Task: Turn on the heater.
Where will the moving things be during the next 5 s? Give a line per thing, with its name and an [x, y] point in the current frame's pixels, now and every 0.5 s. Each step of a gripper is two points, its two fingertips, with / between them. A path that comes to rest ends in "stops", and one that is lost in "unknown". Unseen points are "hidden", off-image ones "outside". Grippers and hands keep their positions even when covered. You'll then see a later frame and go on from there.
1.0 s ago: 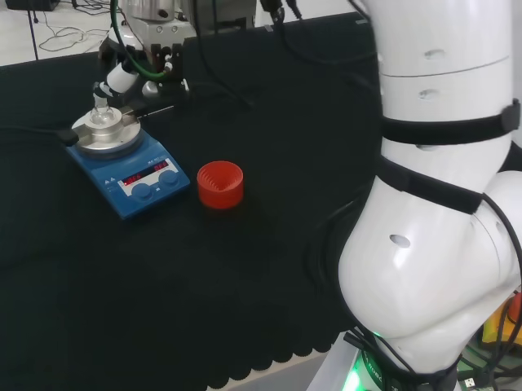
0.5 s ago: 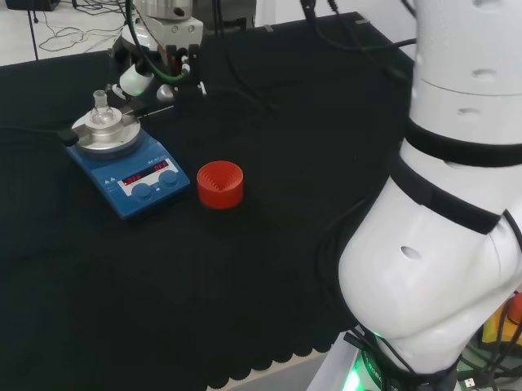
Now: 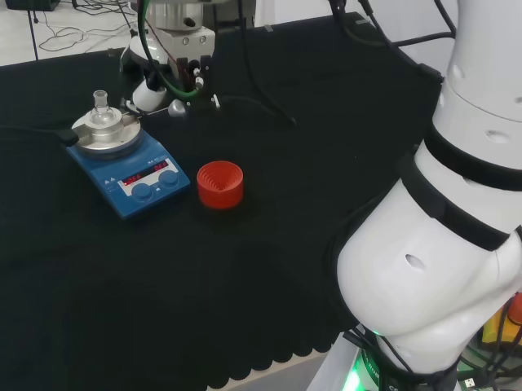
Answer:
robot gripper: [124, 103]/[138, 114] [128, 135]/[144, 146] [140, 152]/[156, 161] [153, 169]/[169, 177] [160, 179]/[177, 186] [160, 187]/[177, 192] [159, 192]/[176, 196] [160, 195]/[177, 198] [159, 196]/[176, 199] stops

